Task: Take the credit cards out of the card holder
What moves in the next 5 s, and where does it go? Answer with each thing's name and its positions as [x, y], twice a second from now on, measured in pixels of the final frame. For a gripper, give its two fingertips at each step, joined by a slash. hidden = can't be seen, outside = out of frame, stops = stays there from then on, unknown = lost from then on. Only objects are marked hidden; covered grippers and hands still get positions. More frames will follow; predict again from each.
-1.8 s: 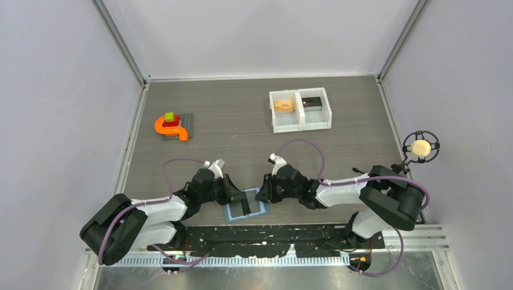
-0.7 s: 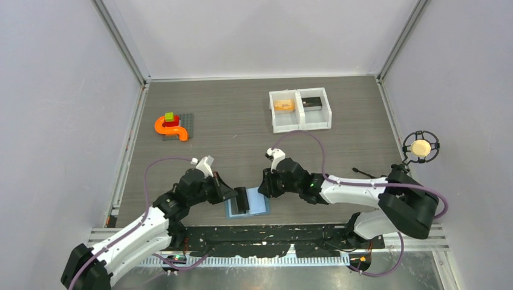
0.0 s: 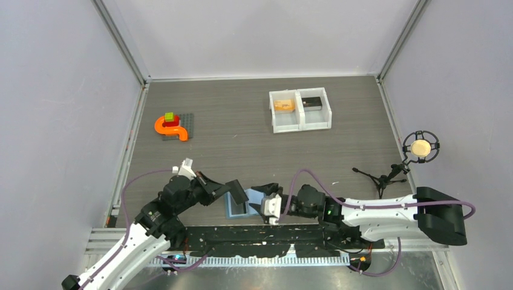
black credit card: [236, 192] [236, 191] [239, 189] [245, 189] [248, 188] [252, 170] [254, 169] [254, 177] [255, 190] [257, 201] [260, 203]
robot's left gripper: [229, 187]/[229, 187] [228, 187]/[229, 187] [228, 187]/[231, 181] [223, 182]/[231, 180] [226, 181]/[234, 183] [235, 176]/[242, 177] [243, 170]/[243, 170] [241, 175]/[241, 175] [245, 190]/[246, 190] [247, 197]/[247, 197] [249, 197]/[249, 197]
robot's right gripper: [249, 203]/[251, 188] [245, 205]/[245, 193] [245, 191]/[245, 191] [253, 192]/[253, 191] [256, 190]/[256, 189] [259, 175]/[259, 175] [260, 174]/[260, 174] [265, 178]/[269, 174] [271, 175]/[275, 165] [263, 194]/[265, 187] [255, 195]/[256, 190]

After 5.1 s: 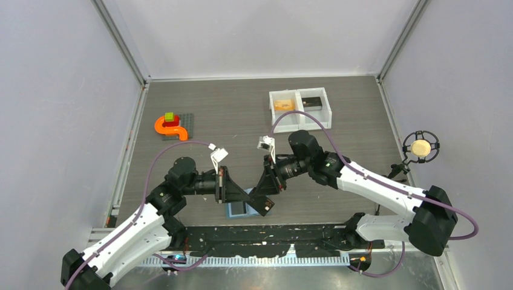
black credit card: [261, 203] [260, 184] [281, 138] [299, 116] [304, 111] [309, 105] stops
robot's left gripper: [249, 197]/[249, 197] [240, 185]/[250, 193] [207, 172]/[227, 177] [191, 173]/[214, 177] stops
robot's right gripper: [255, 194]/[255, 191] [258, 176]/[258, 175] [283, 128]/[283, 128] [314, 101]/[314, 101] [321, 96]/[321, 96] [319, 98]/[320, 99] [318, 98]/[319, 99] [316, 96]/[318, 100] [315, 93]/[319, 101] [313, 94]/[318, 103] [311, 94]/[319, 105]

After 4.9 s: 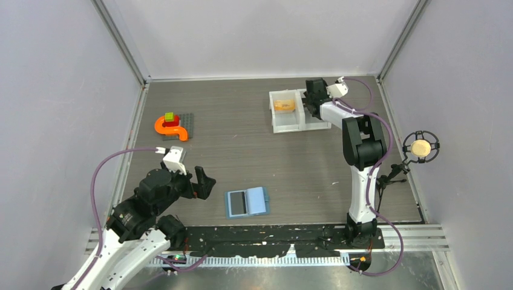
black credit card: [238, 203] [238, 203] [238, 203] [238, 203] [238, 203] [239, 203] [240, 203] [239, 203] [240, 203] [241, 202] [247, 194]
robot's left gripper: [192, 175]/[215, 179] [193, 175]/[215, 179] [196, 177]/[218, 180] [210, 192]/[227, 191] [219, 195]/[230, 193] [229, 199]/[233, 198] stops
robot's right gripper: [311, 94]/[319, 105] [311, 95]/[319, 106] [307, 99]/[316, 106] [293, 124]/[302, 126] [255, 181]/[262, 180] [243, 193]/[247, 192] [245, 198]/[250, 198] [245, 199]/[249, 199] [243, 199]/[246, 199] [244, 198]/[245, 198] [252, 193]/[252, 193]

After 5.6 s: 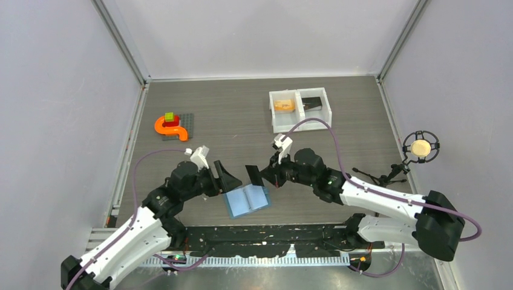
black credit card: [254, 175] [253, 175] [243, 186] [244, 186] [248, 186] [250, 190] [251, 197] [252, 205] [251, 208] [251, 205] [255, 192]
robot's left gripper: [229, 185]/[241, 182] [230, 181]/[238, 173] [234, 183]/[239, 174] [236, 182]/[236, 180] [239, 182]/[239, 182] [241, 185]/[241, 185] [244, 192]/[244, 192] [245, 197]/[245, 197] [244, 200]/[244, 200] [243, 197]/[244, 198] [233, 186]/[246, 191]
robot's right gripper: [259, 173]/[259, 173] [259, 176]/[259, 175] [248, 189]/[248, 188] [245, 191]/[246, 190] [246, 205]/[251, 191] [260, 190]/[265, 179] [254, 193]/[255, 185] [251, 203]/[250, 199] [251, 205]/[251, 205] [250, 202]/[250, 201] [254, 189]/[255, 188]

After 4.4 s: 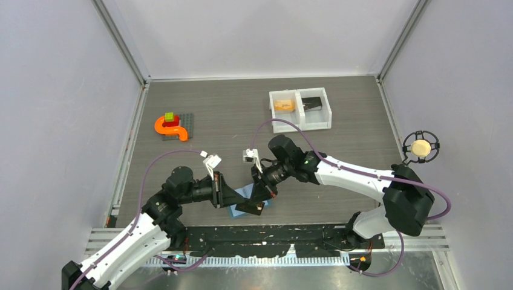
black credit card: [250, 207] [254, 193] [276, 144] [299, 108] hidden hidden hidden hidden hidden [311, 103] hidden
robot's left gripper: [243, 197]/[244, 198] [235, 188]/[246, 193] [215, 176]/[234, 183] [199, 178]/[221, 184] [195, 177]/[218, 184] [196, 177]/[218, 184] [195, 177]/[218, 184] [195, 177]/[218, 184] [195, 176]/[218, 184] [194, 176]/[217, 183] [190, 174]/[213, 180]
robot's right gripper: [250, 203]/[250, 202] [254, 192]/[254, 191] [274, 138]/[274, 138] [308, 96]/[308, 97] [313, 94]/[313, 94] [313, 101]/[313, 102] [311, 99]/[312, 101] [313, 101]/[314, 103] [311, 104]/[313, 107] [308, 93]/[315, 100] [295, 94]/[315, 98]

